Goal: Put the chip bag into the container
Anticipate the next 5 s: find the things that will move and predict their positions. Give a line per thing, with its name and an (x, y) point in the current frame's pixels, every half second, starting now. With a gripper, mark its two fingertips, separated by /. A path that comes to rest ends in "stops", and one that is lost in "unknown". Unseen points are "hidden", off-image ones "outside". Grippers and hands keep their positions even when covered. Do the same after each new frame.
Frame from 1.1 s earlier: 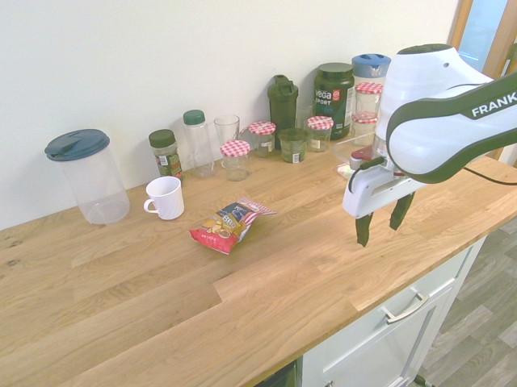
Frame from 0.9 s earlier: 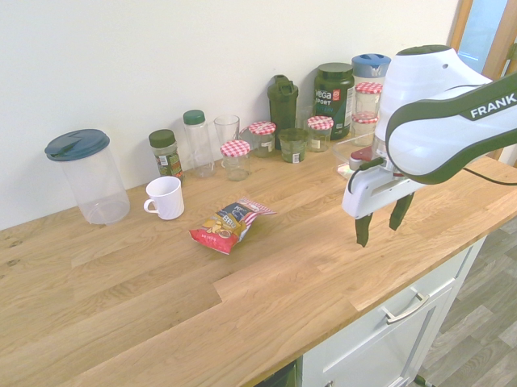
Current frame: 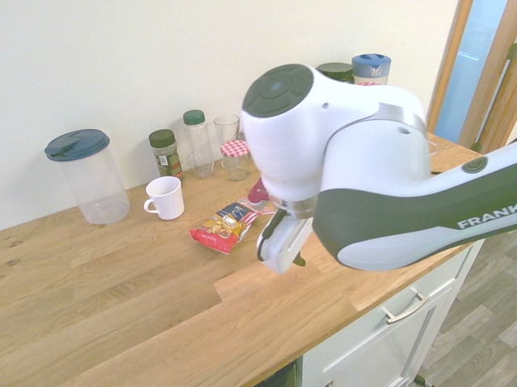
red and yellow chip bag: (230, 225) (230, 225) hidden (230, 225) (230, 225) (230, 225) (229, 225) (215, 222) hidden hidden (335, 104)
robot gripper: (302, 264)/(325, 237) (264, 279)/(281, 246) (231, 276)/(246, 241) (225, 279)/(238, 243) (225, 268)/(237, 234) (228, 258)/(237, 227) (226, 252)/(233, 229) (203, 227)/(205, 222) (173, 177)/(175, 173) (257, 128)/(260, 125) (339, 84)/(342, 82)

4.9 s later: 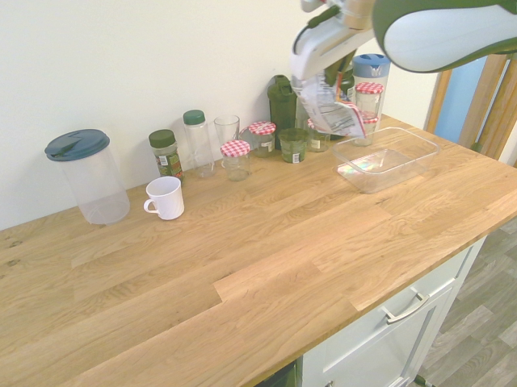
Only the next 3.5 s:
red and yellow chip bag: (327, 105) (380, 101) (396, 119) (389, 137) (386, 146) (385, 148) (381, 153) (372, 165)
robot gripper: (330, 85)/(333, 83) (388, 83)/(391, 81) (403, 100)/(406, 98) (395, 120)/(397, 119) (389, 133)/(391, 131) (384, 137)/(389, 134) (380, 138)/(396, 130) (380, 128)/(402, 118)

